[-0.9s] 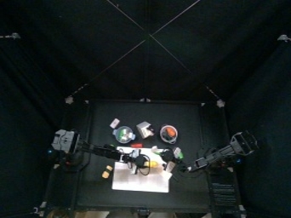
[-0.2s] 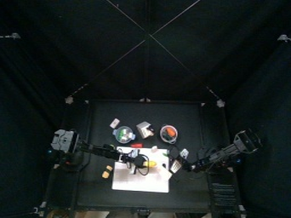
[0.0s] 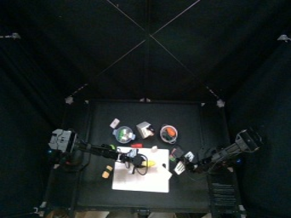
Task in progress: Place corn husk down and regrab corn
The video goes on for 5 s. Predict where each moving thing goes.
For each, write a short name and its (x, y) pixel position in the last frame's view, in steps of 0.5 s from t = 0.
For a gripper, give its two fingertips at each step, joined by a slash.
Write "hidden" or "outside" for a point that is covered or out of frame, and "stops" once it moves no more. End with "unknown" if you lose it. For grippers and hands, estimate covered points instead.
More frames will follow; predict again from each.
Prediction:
right gripper: (171, 165)/(178, 156) (175, 166)/(183, 157) (174, 166)/(183, 157) (166, 167)/(173, 157) (160, 168)/(165, 157) (157, 167)/(162, 157) (155, 168)/(160, 158) (152, 171)/(156, 159) (151, 171)/(154, 160) (150, 171)/(152, 160) (149, 170)/(151, 161)

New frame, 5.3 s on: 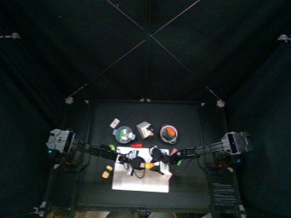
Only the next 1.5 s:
yellow corn cob: (148, 166) (148, 166) (150, 163) (152, 162)
left gripper: (146, 163)/(145, 169) (147, 162)/(145, 169) (146, 158)/(145, 168) (145, 156)/(144, 168)

